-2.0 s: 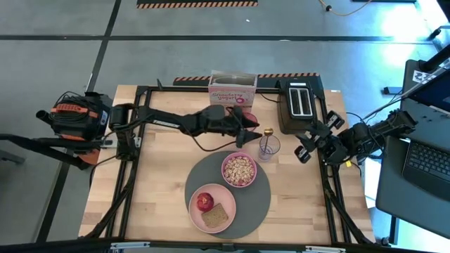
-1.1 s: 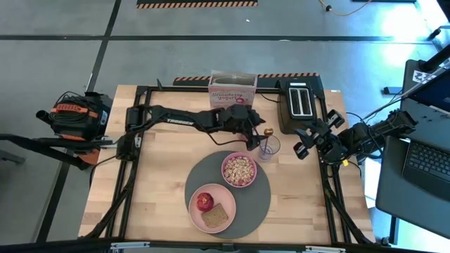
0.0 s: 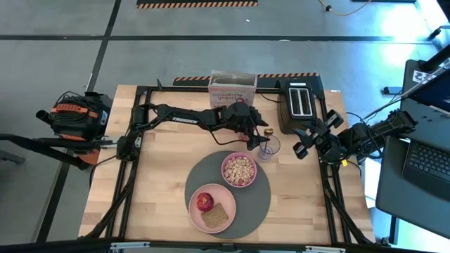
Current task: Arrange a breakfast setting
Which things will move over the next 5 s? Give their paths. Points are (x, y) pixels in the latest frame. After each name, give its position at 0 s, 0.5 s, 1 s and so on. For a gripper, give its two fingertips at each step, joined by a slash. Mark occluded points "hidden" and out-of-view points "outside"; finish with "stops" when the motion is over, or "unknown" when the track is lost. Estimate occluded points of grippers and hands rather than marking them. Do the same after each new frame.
robot's right gripper: (296, 129)/(301, 124) (296, 129)/(300, 124) (295, 127)/(300, 123) (295, 127)/(300, 123) (285, 121)/(288, 116) (279, 128)/(281, 123) (280, 129)/(281, 124) (279, 129)/(279, 124) (278, 131)/(278, 126) (275, 131)/(276, 127) (273, 132)/(273, 127)

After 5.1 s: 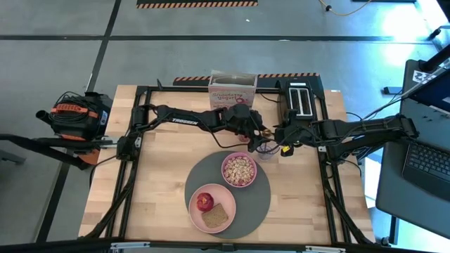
robot's left gripper: (269, 131)/(270, 140) (268, 132)/(269, 138) (269, 135)/(269, 139) (269, 139)/(269, 141) (270, 142)/(270, 143) (273, 141)/(273, 142) (274, 138)/(274, 138) (267, 134)/(267, 135) (251, 138)/(251, 139) (237, 154)/(237, 155) (219, 170)/(219, 171)
robot's right gripper: (273, 132)/(273, 127) (273, 132)/(273, 127) (273, 129)/(274, 125) (274, 127)/(275, 122) (274, 127)/(275, 122) (277, 122)/(278, 117) (279, 119)/(280, 114) (279, 119)/(281, 114) (280, 119)/(281, 114) (280, 118)/(282, 113) (284, 122)/(286, 117)

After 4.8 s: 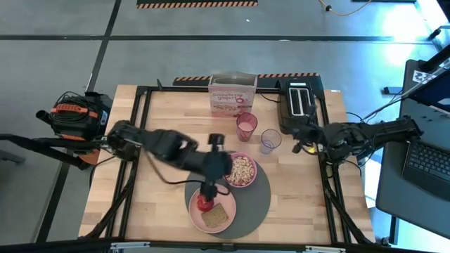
gold spoon: hidden hidden (214, 167) (210, 150) (212, 162) (214, 163) (216, 164) (218, 165) stops
robot's left gripper: (230, 168)/(230, 169) (211, 185)/(211, 186) (221, 171)/(221, 172) (213, 153)/(213, 154) (219, 160)/(219, 161) (219, 165)/(219, 166) (220, 169)/(220, 170) (221, 168)/(221, 170) (215, 160)/(215, 163) (206, 155)/(206, 157) (216, 146)/(216, 147)

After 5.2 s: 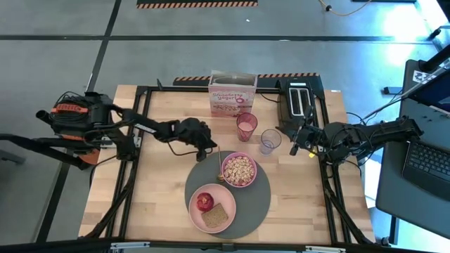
clear plastic cup: (269, 142) (269, 142) (269, 142) (269, 142) (269, 142) (269, 142) (269, 142) (269, 142) (269, 142) (265, 142) (260, 142)
pink plastic cup: (246, 126) (246, 126) (246, 126) (246, 126) (246, 126) (246, 126) (246, 126) (246, 126) (246, 126) (242, 124) (238, 122)
robot's left gripper: (217, 146)/(217, 146) (217, 148)/(217, 148) (220, 147)/(220, 147) (221, 143)/(221, 143) (210, 142)/(210, 142) (185, 139)/(185, 139) (176, 138)/(176, 138) (176, 138)/(176, 138) (180, 144)/(180, 144) stops
robot's right gripper: (277, 126)/(279, 121) (277, 126)/(278, 121) (277, 126)/(278, 121) (277, 126)/(278, 121) (274, 138)/(275, 133) (304, 141)/(306, 134) (300, 139)/(301, 132) (291, 145)/(291, 140) (282, 152)/(282, 147) (277, 154)/(277, 149) (277, 156)/(277, 151)

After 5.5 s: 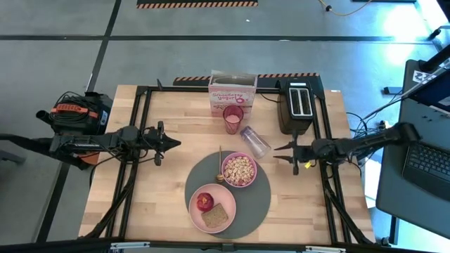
clear plastic cup: (255, 142) (255, 141) (255, 139) (256, 138) (256, 138) (257, 137) (259, 135) (260, 134) (262, 130) (260, 126) (256, 124)
robot's right gripper: (274, 156)/(274, 151) (263, 157)/(262, 152) (257, 154)/(256, 150) (266, 149)/(265, 146) (265, 143)/(264, 140) (262, 137)/(262, 137) (263, 136)/(263, 136) (265, 128)/(265, 127) (264, 125)/(264, 125) (259, 122)/(259, 122) (258, 122)/(258, 122)

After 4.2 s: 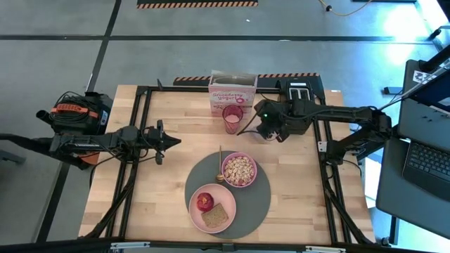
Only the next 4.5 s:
clear plastic cup: (262, 128) (258, 125) (254, 123) (251, 121) stops
robot's right gripper: (262, 124)/(262, 124) (259, 123)/(259, 123) (258, 120)/(257, 119) (259, 117)/(257, 114) (267, 128)/(266, 126) (276, 139)/(276, 138) (281, 140)/(281, 140) (280, 138)/(280, 138) (286, 137)/(286, 137) (280, 146)/(280, 146)

